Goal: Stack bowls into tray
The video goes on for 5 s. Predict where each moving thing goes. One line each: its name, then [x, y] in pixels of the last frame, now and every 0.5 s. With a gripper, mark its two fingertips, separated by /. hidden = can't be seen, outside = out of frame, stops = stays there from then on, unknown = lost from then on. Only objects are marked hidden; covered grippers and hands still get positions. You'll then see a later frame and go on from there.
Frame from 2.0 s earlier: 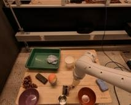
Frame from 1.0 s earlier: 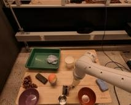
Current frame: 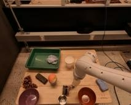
red bowl: [87, 97] [87, 97] [87, 97] [87, 97] [87, 97] [87, 97] [87, 97] [78, 91] [67, 86] [57, 84] [57, 84]
robot's right gripper: [75, 72]/[75, 85] [86, 72]/[86, 85] [94, 72]/[93, 86] [94, 73]/[93, 87] [92, 81]/[91, 93] [89, 86]/[88, 93] [88, 88]/[88, 89] [86, 77]/[86, 78] [73, 71]/[73, 72] [58, 74]/[58, 74] [59, 74]/[59, 75]

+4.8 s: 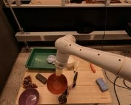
red bowl: [57, 84] [57, 83] [44, 82] [35, 83] [32, 87] [30, 92] [28, 95] [28, 95] stops
robot's right gripper: [59, 74]/[58, 75] [58, 73]/[58, 74] [48, 72]/[48, 73] [32, 74]/[32, 75] [28, 79]/[28, 80] [30, 84]/[30, 89] [28, 82]/[28, 93] [27, 83]/[27, 94] [27, 83]/[27, 94] [27, 83]/[27, 94] [27, 81]/[27, 93]

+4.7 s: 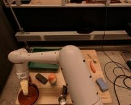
red bowl: [28, 95] [28, 95] [28, 95] [28, 95] [28, 95] [28, 95] [28, 95] [28, 95] [28, 96] [29, 97] [31, 96]
purple bowl: [28, 96] [28, 96] [28, 96] [28, 96] [28, 96] [28, 96] [28, 96] [28, 96] [28, 97] [30, 98] [32, 97]
robot's right gripper: [27, 83]/[27, 94] [27, 81]/[28, 93] [27, 81]/[28, 93] [31, 78]/[31, 92] [32, 80]/[32, 94] [32, 82]/[32, 95] [33, 83]/[32, 96] [33, 83]/[32, 96] [32, 86]/[32, 95] [33, 91]/[33, 92] [33, 89]/[33, 90]

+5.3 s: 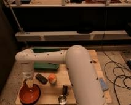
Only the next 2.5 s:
red bowl: [29, 94] [30, 91] [30, 88] [30, 85] [34, 77] [37, 70]
purple bowl: [30, 95] [30, 92] [30, 89] [30, 86] [34, 79] [38, 71]
robot's right gripper: [31, 86]/[31, 87] [29, 81]/[29, 81] [29, 80]/[29, 81] [33, 77]/[33, 78] [40, 68]/[40, 68] [44, 63]/[44, 63]

